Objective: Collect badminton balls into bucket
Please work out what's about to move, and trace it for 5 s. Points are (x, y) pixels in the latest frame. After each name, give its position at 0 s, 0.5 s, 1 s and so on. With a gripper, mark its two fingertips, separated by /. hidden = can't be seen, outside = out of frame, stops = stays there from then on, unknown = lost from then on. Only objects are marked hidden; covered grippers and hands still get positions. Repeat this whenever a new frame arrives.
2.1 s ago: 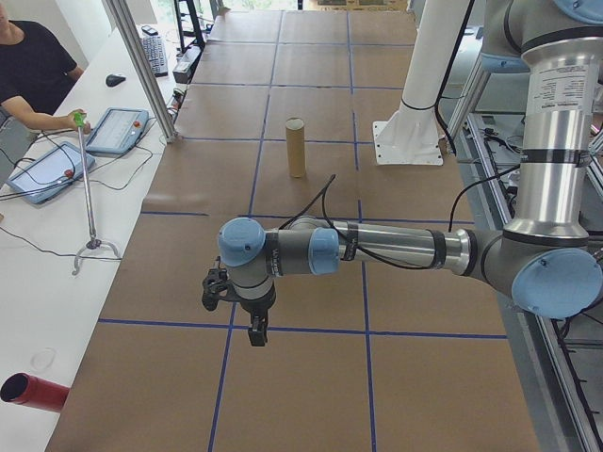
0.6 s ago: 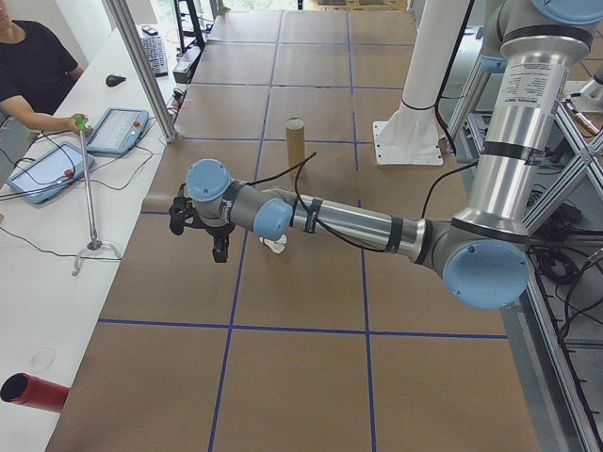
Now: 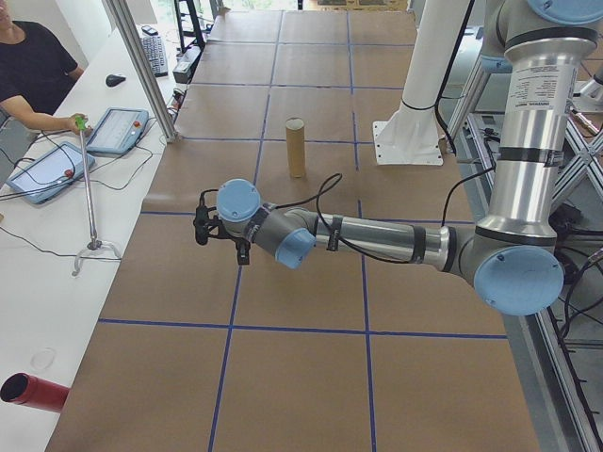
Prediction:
white shuttlecock: hidden hidden hidden (273, 243) (273, 243) (273, 243) (273, 243) hidden hidden hidden (293, 159)
black robot gripper: (242, 265)/(246, 253) (254, 255)/(259, 245) (266, 246)/(273, 238) (275, 240)/(283, 233) (276, 243)/(283, 236) (277, 247)/(283, 240) (279, 248)/(284, 242) (283, 244)/(288, 238) (287, 229)/(291, 224) (291, 193)/(293, 189) (295, 162)/(297, 157)

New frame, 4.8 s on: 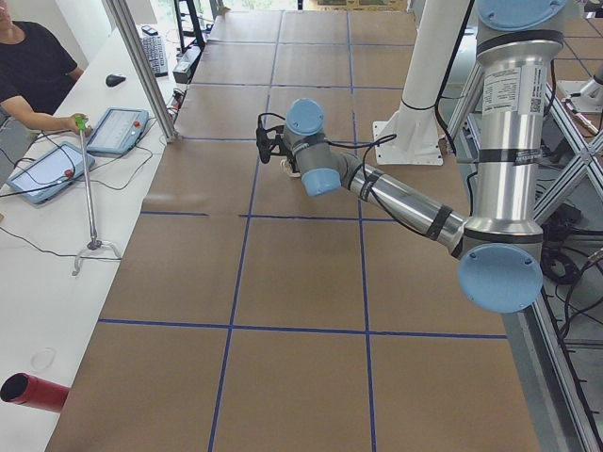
white shuttlecock: (291, 168) (296, 146) (301, 123) (302, 104) (299, 93) (294, 91) (289, 95) (284, 101) (282, 106) (288, 108) (294, 110)
black robot gripper: (293, 171)/(295, 167) (298, 146)/(300, 142) (303, 121)/(306, 118) (303, 100)/(305, 97) (298, 89)/(301, 88) (294, 89)/(297, 88) (289, 94)/(293, 93) (284, 100)/(288, 100) (283, 105)/(287, 105) (289, 107)/(294, 107) (295, 109)/(300, 108)

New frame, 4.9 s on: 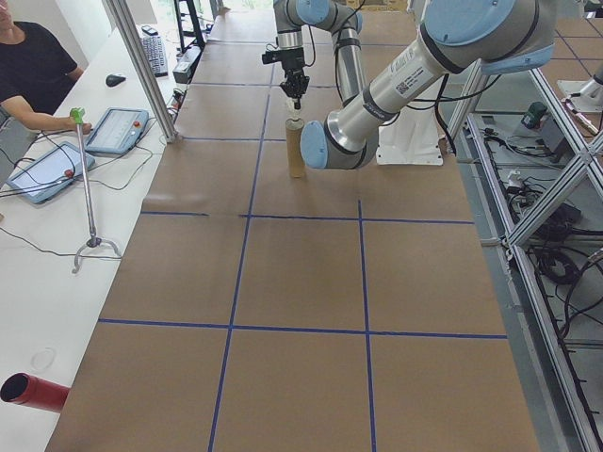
white shuttlecock: (294, 109) (295, 117) (295, 122) stops
black robot gripper: (295, 109)/(300, 108) (295, 110)/(304, 107) (287, 115)/(301, 110) (264, 128)/(282, 121) (240, 147)/(262, 137) (211, 196)/(232, 180) (226, 260)/(240, 246) (242, 323)/(248, 312) (248, 337)/(251, 327) (252, 343)/(255, 332) (256, 348)/(258, 338)

